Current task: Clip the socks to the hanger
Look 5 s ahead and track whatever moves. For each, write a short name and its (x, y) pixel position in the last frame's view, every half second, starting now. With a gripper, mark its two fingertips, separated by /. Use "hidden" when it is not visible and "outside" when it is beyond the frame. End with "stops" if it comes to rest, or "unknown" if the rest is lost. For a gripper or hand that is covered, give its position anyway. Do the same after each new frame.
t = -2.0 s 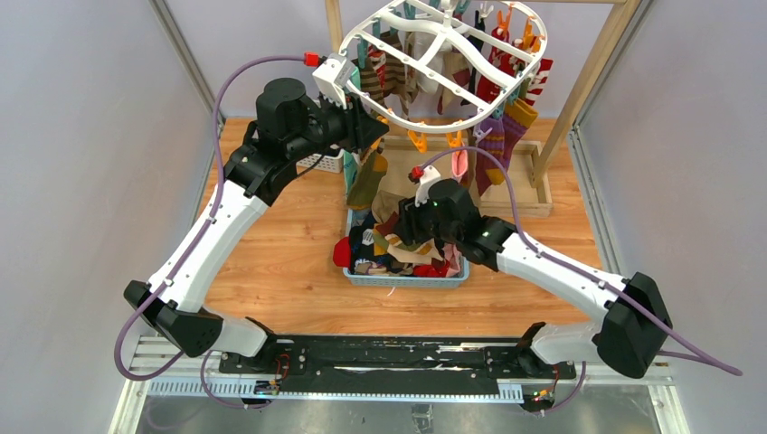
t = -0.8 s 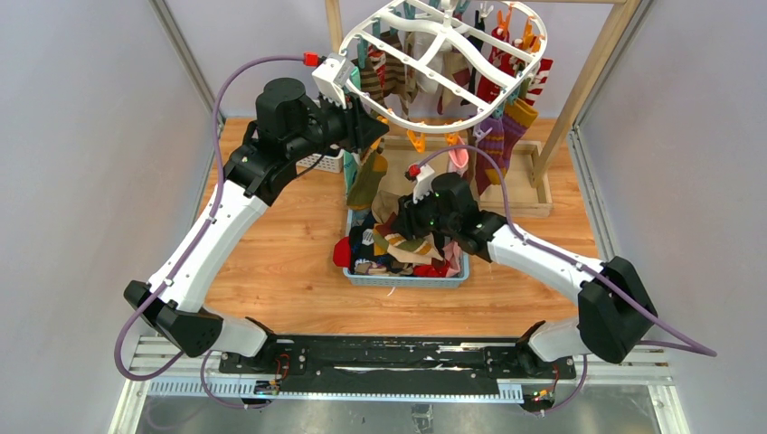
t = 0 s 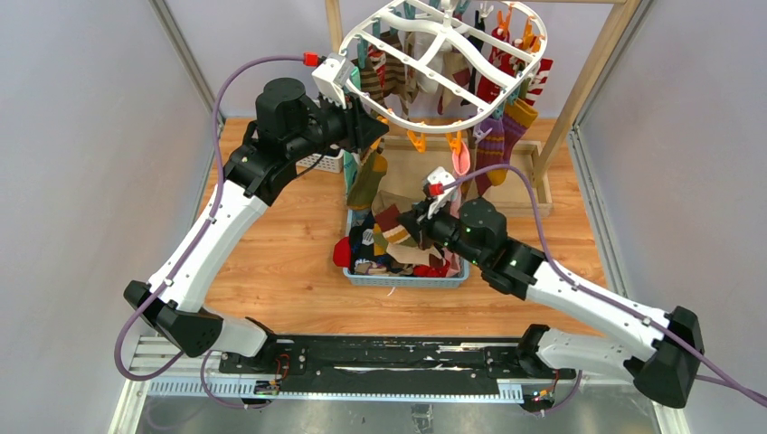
brown striped sock with maroon cuff: (404, 237) (472, 195) (432, 205) (394, 197) (386, 194) (384, 192) (385, 192) (391, 197) (392, 190) stops
orange clip: (379, 132) (379, 132) (379, 132) (379, 133) (374, 133) (374, 133) (378, 134) (389, 137) (398, 138) stops
orange clip: (417, 140) (417, 140) (418, 140) (415, 141) (407, 141) (406, 141) (410, 140) (423, 141) (434, 141) stops
robot's left gripper: (380, 123)/(387, 126) (381, 123)/(387, 126) (381, 124)/(387, 127) (379, 124)/(385, 126) (372, 124)/(379, 125) (373, 124)/(380, 125) (377, 124)/(384, 126) (393, 127)/(399, 129) (402, 128)/(406, 130) stops
robot's right gripper: (398, 215)/(398, 215) (471, 154)/(472, 154) (426, 179)/(427, 179) (391, 169)/(393, 169) (380, 168)/(381, 168) (371, 164)/(372, 163) (374, 164)/(375, 164) (386, 170)/(386, 170) (392, 166)/(392, 165) (397, 163)/(397, 163) (397, 163)/(398, 163)

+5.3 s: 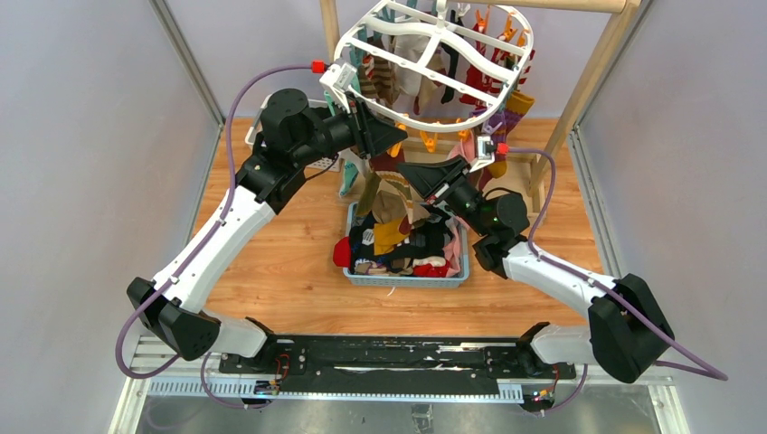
brown striped sock with maroon cuff: (394, 188) (394, 188) (398, 186) (401, 184) (401, 183) (400, 182) (403, 181) (406, 181) (409, 181) (400, 184) (389, 188)
orange clip: (397, 139) (397, 139) (397, 139) (397, 139) (398, 137) (401, 135) (403, 135) (406, 136) (410, 138) (397, 133) (380, 125)
orange clip: (429, 141) (428, 141) (428, 141) (429, 141) (438, 141) (442, 142) (440, 144) (441, 143) (440, 143) (422, 140) (401, 137)
robot's left gripper: (402, 130)/(407, 133) (401, 130)/(406, 133) (401, 130)/(406, 133) (401, 130)/(406, 133) (397, 128)/(409, 134) (386, 128)/(400, 134) (382, 144)/(391, 151) (388, 195)/(394, 204) (387, 188)/(394, 198) (385, 165)/(397, 176) (383, 120)/(399, 129)
robot's right gripper: (398, 163)/(398, 163) (397, 164)/(397, 164) (402, 160)/(402, 160) (409, 152)/(409, 152) (409, 153)/(409, 152) (413, 162)/(419, 156) (432, 175)/(446, 169) (434, 155)/(445, 150) (437, 150)/(439, 149) (408, 152)/(410, 150) (393, 146)/(397, 145)

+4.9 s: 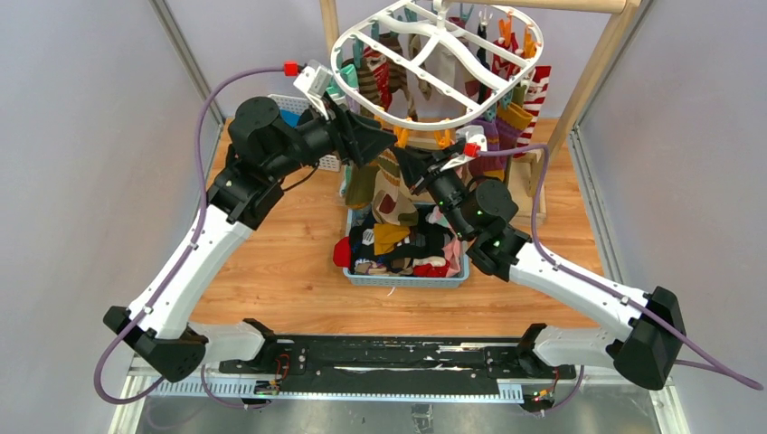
brown striped sock with maroon cuff: (389, 188) (388, 188) (384, 185) (382, 183) (380, 181) (378, 180) (372, 178) (367, 176) (370, 176) stops
orange clip: (381, 127) (376, 119) (378, 114) (378, 110) (375, 111) (373, 111) (370, 110) (368, 109) hidden hidden hidden
robot's left gripper: (382, 125)/(397, 136) (384, 124)/(402, 133) (388, 127)/(408, 135) (393, 126)/(408, 132) (400, 128)/(404, 130) (398, 128)/(402, 130) (395, 127)/(399, 129) stops
robot's right gripper: (395, 147)/(398, 146) (391, 145)/(395, 143) (390, 145)/(394, 144) (388, 144)/(392, 143) (387, 171)/(404, 163) (383, 224)/(395, 214) (358, 188)/(370, 179) (356, 198)/(375, 181) (383, 240)/(404, 218) (396, 260)/(412, 244) (404, 241)/(405, 240)

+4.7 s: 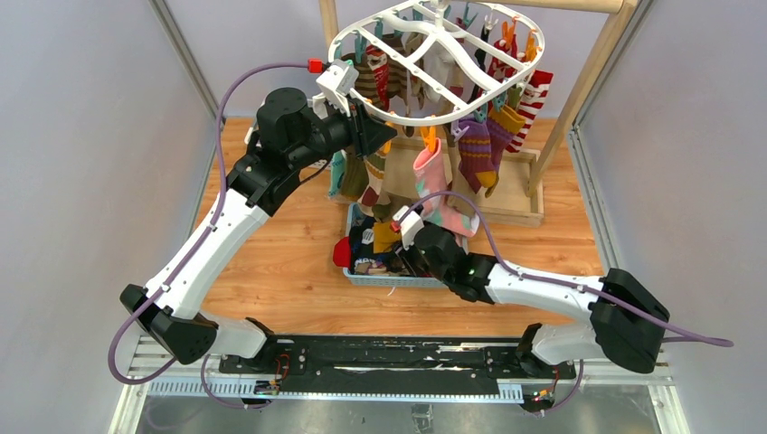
black sock with blue and grey patches: (421, 240) (411, 244) (403, 248) (404, 253) (405, 255) (409, 253) (410, 253) (414, 256) (436, 229) (460, 194) (439, 224)
robot's right gripper: (400, 253)/(408, 245) (406, 236)/(407, 235) (425, 235)/(426, 234) (420, 246)/(434, 234) (427, 251)/(447, 238) (449, 244)/(469, 250) (438, 257)/(451, 265) (445, 242)/(446, 242) (467, 200)/(468, 200) (450, 188)/(451, 188) (408, 257)/(409, 256)

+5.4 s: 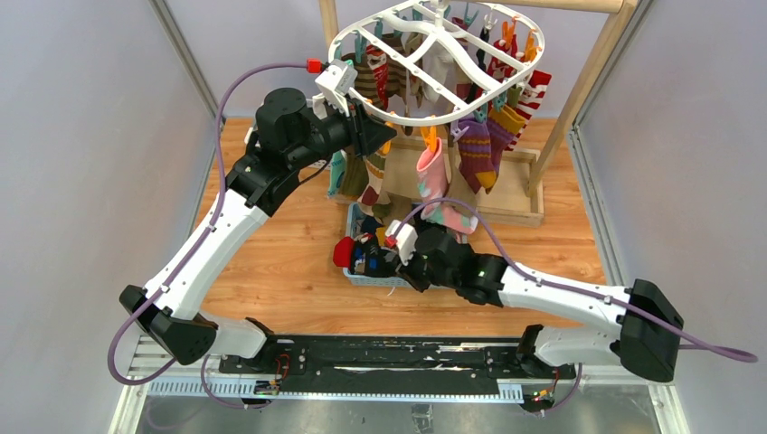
black sock with blue and grey patches: (422, 248) (417, 257) (409, 258) (403, 258) (407, 234) (418, 215) (417, 208) (412, 201) (409, 201) stops
robot's right gripper: (398, 273)/(401, 268) (373, 276)/(381, 256) (370, 272)/(373, 254) (363, 266)/(364, 253) (376, 227)/(377, 226) (409, 191)/(410, 190) (395, 173)/(396, 173) (394, 168)/(395, 168) (392, 167)/(393, 167) (391, 159)/(392, 158) (389, 156)/(390, 156)

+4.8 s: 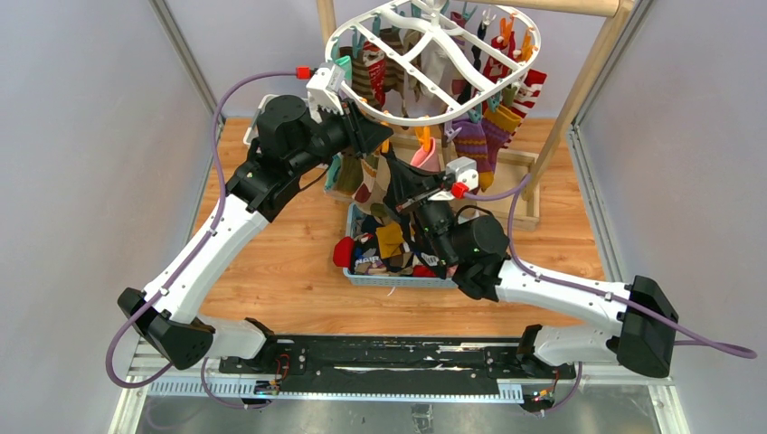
orange clip: (361, 108) (361, 108) (361, 108) (358, 106) (358, 106) (358, 106) (361, 110) (364, 117) (375, 122) stops
orange clip: (385, 138) (385, 137) (385, 136) (384, 134) (383, 134) (383, 134) (385, 134) (388, 132) (396, 134) stops
robot's left gripper: (386, 127)/(390, 127) (385, 126)/(389, 126) (384, 124)/(388, 125) (382, 123)/(387, 124) (383, 123)/(387, 124) (383, 123)/(387, 124) (374, 120)/(390, 122) (350, 124)/(383, 131) (278, 160)/(310, 164) (268, 207)/(297, 209) (264, 210)/(294, 211)
robot's right gripper: (389, 157)/(391, 157) (385, 155)/(386, 154) (383, 150)/(384, 149) (392, 152)/(393, 151) (385, 154)/(386, 154) (387, 148)/(388, 148) (401, 145)/(402, 144) (391, 156)/(419, 148) (447, 185)/(481, 185) (515, 213)/(546, 230) (545, 222)/(570, 245)

